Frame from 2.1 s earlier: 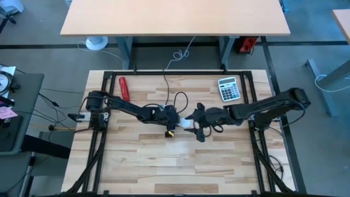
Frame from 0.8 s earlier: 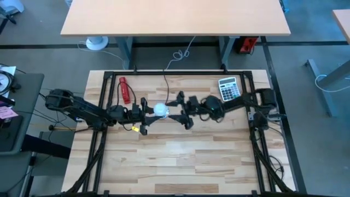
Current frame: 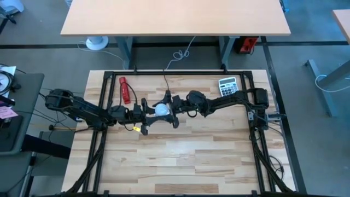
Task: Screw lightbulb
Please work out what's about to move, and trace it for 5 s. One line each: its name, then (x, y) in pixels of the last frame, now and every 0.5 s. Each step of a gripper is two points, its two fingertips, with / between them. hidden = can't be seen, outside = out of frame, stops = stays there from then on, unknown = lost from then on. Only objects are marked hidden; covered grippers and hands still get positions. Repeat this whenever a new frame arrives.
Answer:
white light bulb: (162, 110) (162, 113) (163, 112) (165, 103) (161, 104) (162, 106) (162, 107) (162, 110) (167, 114) (173, 117) (174, 119)
round silver lamp socket with cord: (163, 113) (163, 114) (163, 114) (161, 112) (161, 112) (163, 114) (164, 115) (165, 117) (169, 121) (171, 124) (172, 126)
left gripper: (162, 112)/(164, 118) (161, 114)/(162, 120) (159, 114)/(161, 121) (150, 106)/(153, 118) (147, 107)/(150, 118) (153, 110)/(157, 120) (159, 112)/(163, 121) (164, 113)/(168, 121) (167, 114)/(171, 122) (172, 119)/(175, 128) (173, 119)/(175, 128)
right gripper: (153, 106)/(156, 118) (153, 111)/(157, 121) (155, 110)/(160, 121) (159, 100)/(163, 109) (155, 101)/(157, 110) (157, 102)/(159, 111) (158, 103)/(160, 113) (158, 106)/(161, 116) (163, 110)/(164, 120) (167, 114)/(167, 123) (168, 115)/(168, 124)

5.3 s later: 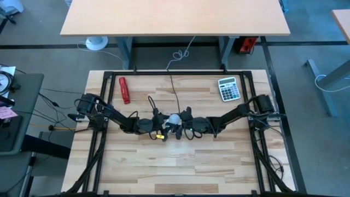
right gripper: (169, 117)/(168, 125) (168, 115)/(166, 123) (168, 115)/(166, 123) (173, 116)/(171, 126) (179, 118)/(177, 129) (179, 110)/(181, 121) (176, 112)/(180, 123) (171, 113)/(177, 125) (168, 116)/(176, 126) (168, 116)/(174, 125) (167, 114)/(172, 124)

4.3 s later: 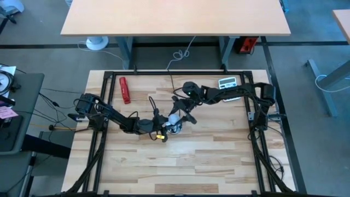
left gripper: (173, 121)/(174, 126) (169, 119)/(171, 126) (165, 116)/(167, 124) (162, 115)/(165, 123) (162, 117)/(165, 124) (162, 118)/(164, 126) (164, 120)/(166, 128) (168, 122)/(170, 131) (170, 122)/(171, 130) stops
right gripper: (168, 116)/(175, 125) (167, 115)/(173, 124) (166, 115)/(170, 125) (167, 115)/(168, 124) (169, 116)/(167, 124) (171, 116)/(166, 123) (171, 116)/(166, 124) (172, 117)/(166, 126) stops

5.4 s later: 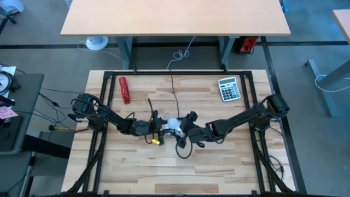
left gripper: (171, 123)/(172, 130) (171, 124)/(172, 130) (171, 124)/(172, 130) (171, 124)/(172, 130) (171, 124)/(172, 130) (169, 123)/(170, 130) (162, 119)/(162, 125) (148, 109)/(149, 115) (145, 111)/(146, 116) (148, 120)/(149, 126) (149, 123)/(149, 129)
right gripper: (177, 118)/(170, 130) (176, 111)/(176, 127) (173, 114)/(178, 128) (168, 118)/(177, 129) (169, 120)/(176, 129) (168, 120)/(173, 129) (167, 122)/(169, 131) (170, 122)/(167, 131) (174, 120)/(167, 128) stops

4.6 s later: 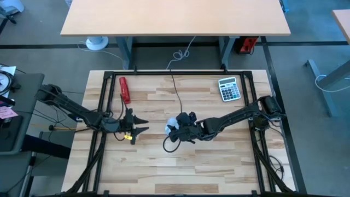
left gripper: (149, 122)/(149, 127) (149, 123)/(149, 129) (149, 124)/(149, 130) (149, 125)/(149, 131) (149, 125)/(149, 131) (148, 122)/(149, 128) (148, 115)/(149, 121) (149, 106)/(150, 112) (154, 108)/(154, 114) (159, 114)/(158, 121) (163, 113)/(162, 121)
right gripper: (175, 118)/(167, 126) (174, 119)/(167, 126) (174, 119)/(166, 127) (174, 119)/(166, 128) (176, 115)/(167, 127) (184, 115)/(176, 127) (195, 121)/(191, 128) (200, 117)/(200, 118) (197, 113)/(197, 115) (183, 115)/(183, 120) (175, 111)/(177, 121)

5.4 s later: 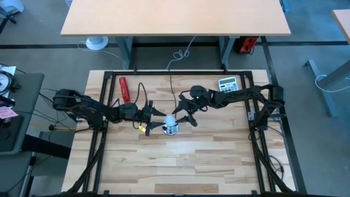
white light bulb: (170, 120) (170, 120) (170, 119) (170, 118) (169, 117) (168, 116) (167, 116) (167, 116) (168, 114) stops
round silver lamp socket with cord: (170, 127) (170, 127) (170, 126) (170, 126) (169, 125) (168, 123) (168, 123) (168, 122) stops
left gripper: (166, 115)/(165, 124) (166, 114)/(165, 122) (166, 113)/(165, 121) (166, 112)/(165, 120) (165, 106)/(165, 114) (164, 100)/(165, 108) (159, 101)/(160, 108) (158, 109)/(158, 117) (162, 109)/(162, 117) (163, 106)/(164, 114) (163, 103)/(164, 111)
right gripper: (172, 113)/(176, 122) (171, 113)/(174, 120) (171, 112)/(172, 119) (171, 112)/(172, 118) (173, 117)/(174, 124) (174, 121)/(174, 128) (174, 117)/(174, 123) (173, 113)/(173, 119) (173, 108)/(173, 113) (173, 109)/(173, 113) (172, 113)/(172, 117)

